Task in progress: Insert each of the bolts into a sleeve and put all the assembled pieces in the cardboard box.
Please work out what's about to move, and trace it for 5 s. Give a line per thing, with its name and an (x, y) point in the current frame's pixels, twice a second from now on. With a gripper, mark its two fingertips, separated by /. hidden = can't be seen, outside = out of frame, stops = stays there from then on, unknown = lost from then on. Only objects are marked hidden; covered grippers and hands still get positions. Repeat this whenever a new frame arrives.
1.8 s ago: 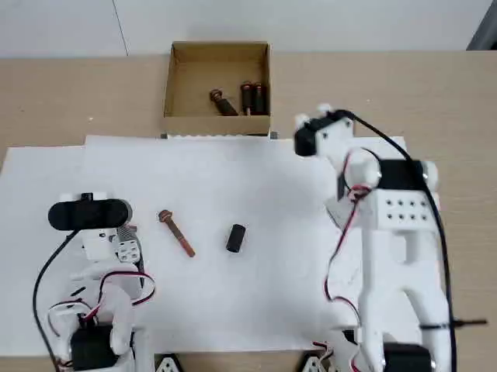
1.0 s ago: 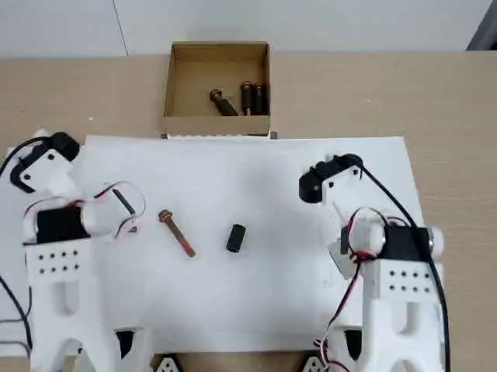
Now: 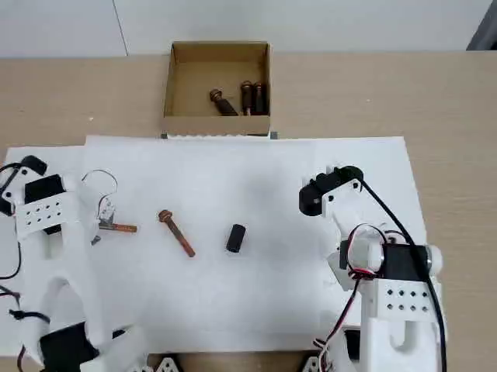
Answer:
rusty bolt: (109, 226) (109, 226) (109, 226) (109, 226) (109, 226) (107, 231) (106, 234) (104, 235) (114, 208) (124, 183) (117, 189)
left gripper: (93, 243)/(109, 222) (93, 237)/(111, 217) (93, 231)/(112, 211) (96, 238)/(113, 218) (96, 240)/(112, 219) (89, 236)/(101, 223) (90, 243)/(102, 227) (91, 241)/(102, 228) (100, 208)/(110, 197) (109, 175)/(120, 167) (102, 178)/(116, 171)
right gripper: (343, 260)/(363, 252) (343, 260)/(363, 252) (343, 260)/(363, 252) (342, 261)/(362, 253) (342, 261)/(362, 253) (342, 260)/(362, 253) (342, 260)/(362, 253) (343, 259)/(363, 251) (347, 250)/(367, 242) (352, 242)/(374, 235) (359, 232)/(381, 228)

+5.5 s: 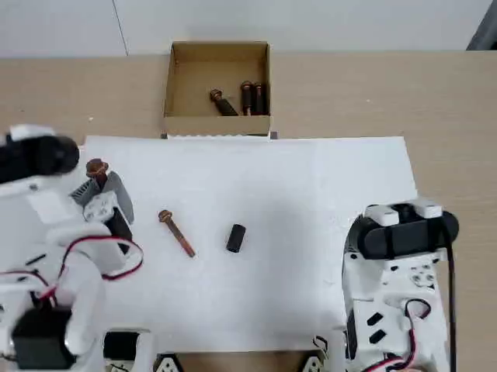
rusty bolt: (106, 185) (131, 204) (157, 199) (177, 190) (192, 196) (201, 206) (216, 224) (230, 241) (238, 243) hidden (252, 236)
black sleeve: hidden hidden (279, 224) (260, 233) hidden (238, 237) hidden hidden hidden hidden hidden
left gripper: (94, 179)/(112, 172) (119, 196)/(138, 189) (142, 189)/(159, 181) (162, 183)/(177, 174) (179, 189)/(192, 180) (189, 198)/(202, 190) (203, 214)/(217, 207) (217, 230)/(232, 225) (220, 225)/(238, 226) (202, 211)/(242, 217) (162, 195)/(169, 195)
right gripper: (362, 218)/(384, 215) (338, 225)/(359, 220) (272, 228)/(290, 218) (247, 242)/(263, 228) (236, 246)/(251, 231) (232, 247)/(247, 232) (232, 249)/(246, 234) (231, 251)/(246, 236) (232, 250)/(247, 234) (231, 251)/(246, 236) (241, 243)/(257, 229)

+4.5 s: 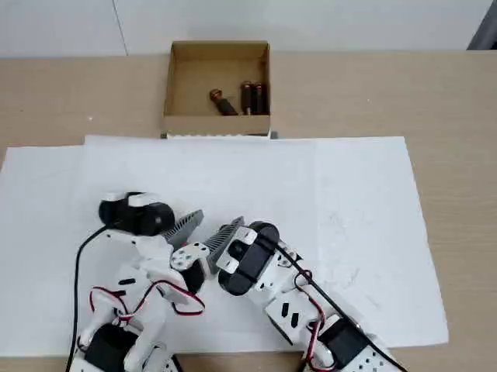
rusty bolt: hidden (252, 236) hidden hidden hidden hidden hidden (231, 88) stops
left gripper: (202, 211)/(242, 217) (162, 195)/(169, 195) (165, 208)/(172, 208) (167, 211)/(175, 212) (167, 211)/(175, 212) (163, 208)/(171, 209) (162, 208)/(169, 208) (162, 208)/(169, 208) (162, 208)/(169, 208) (146, 205)/(154, 205) (145, 205)/(153, 205)
right gripper: (231, 251)/(246, 236) (241, 243)/(257, 229) (273, 234)/(291, 222) (280, 208)/(298, 196) (255, 138)/(270, 130) (232, 99)/(247, 90) (228, 92)/(242, 84) (224, 92)/(245, 79) (224, 93)/(250, 78) (245, 104)/(269, 93) (266, 124)/(290, 117)

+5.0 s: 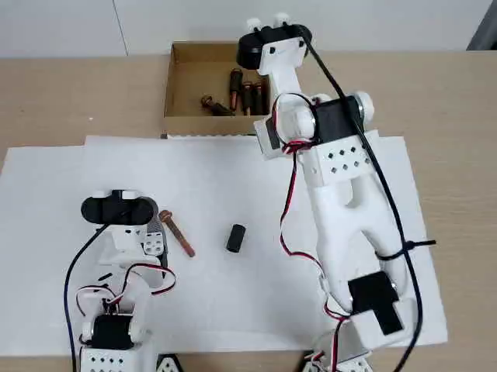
black sleeve: (236, 238) (236, 238) (236, 238) (236, 238) (236, 238) (236, 238) (233, 235) hidden hidden (362, 240) (361, 240)
left gripper: (145, 205)/(153, 205) (145, 205)/(153, 205) (144, 205)/(152, 205) (136, 202)/(144, 202) (128, 199)/(136, 199) (127, 198)/(134, 198) (127, 198)/(134, 198) (143, 203)/(151, 203) (133, 204)/(141, 204) (115, 203)/(123, 203) (106, 200)/(115, 199)
right gripper: (266, 124)/(290, 117) (257, 172)/(284, 165) (249, 219)/(278, 213) (236, 226)/(266, 221) (223, 233)/(254, 229) (219, 239)/(250, 235) (223, 237)/(242, 234) (249, 219)/(266, 218) (292, 224)/(313, 227) (339, 236)/(363, 242) (348, 237)/(372, 244)

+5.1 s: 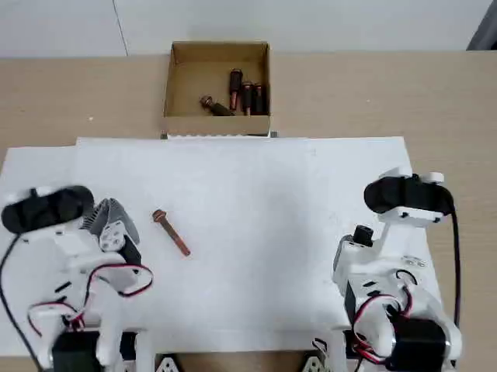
rusty bolt: (172, 232) (172, 232) (172, 232) (172, 232) (172, 232) (170, 219) (178, 193) (184, 187) (163, 196) (158, 196) (175, 198)
black sleeve: (361, 239) (362, 239) (362, 239) (362, 239) (363, 239) (363, 239) (363, 236) (358, 228) (347, 219) (343, 209) hidden
left gripper: (105, 199)/(113, 198) (129, 191)/(136, 188) (149, 212)/(159, 204) (156, 225)/(173, 213) (159, 230)/(175, 218) (160, 215)/(170, 208) (168, 186)/(179, 181) (176, 177)/(191, 174) (157, 186)/(175, 183) (150, 186)/(167, 180) (165, 188)/(181, 181)
right gripper: (348, 237)/(372, 244) (349, 237)/(373, 245) (349, 237)/(373, 245) (349, 237)/(373, 245) (349, 236)/(374, 246) (349, 236)/(374, 246) (350, 233)/(374, 241) (345, 226)/(370, 232) (334, 217)/(360, 222) (315, 205)/(340, 207) (279, 201)/(301, 195)

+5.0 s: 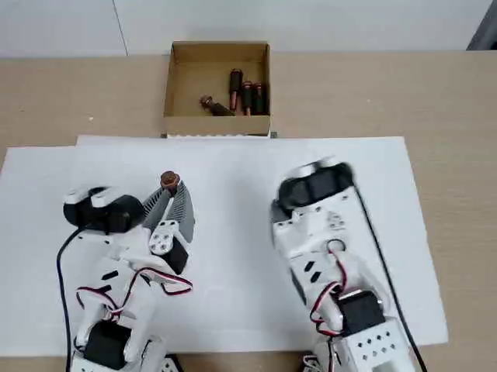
rusty bolt: (175, 198) (185, 194) (192, 193) (196, 195) (198, 195) (205, 197) (219, 209) (228, 223) (230, 225) (232, 228) (250, 221)
left gripper: (165, 188)/(181, 181) (172, 184)/(186, 176) (177, 183)/(191, 175) (180, 185)/(194, 177) (182, 184)/(195, 176) (189, 186)/(202, 178) (204, 198)/(218, 191) (214, 212)/(229, 207) (210, 208)/(232, 209) (206, 203)/(235, 207) (159, 189)/(171, 190)
right gripper: (279, 201)/(301, 195) (247, 218)/(265, 208) (227, 228)/(243, 216) (225, 229)/(241, 216) (223, 230)/(239, 216) (223, 231)/(239, 216) (224, 232)/(239, 217) (225, 234)/(239, 219) (226, 233)/(240, 218) (225, 235)/(239, 220) (239, 226)/(255, 212)

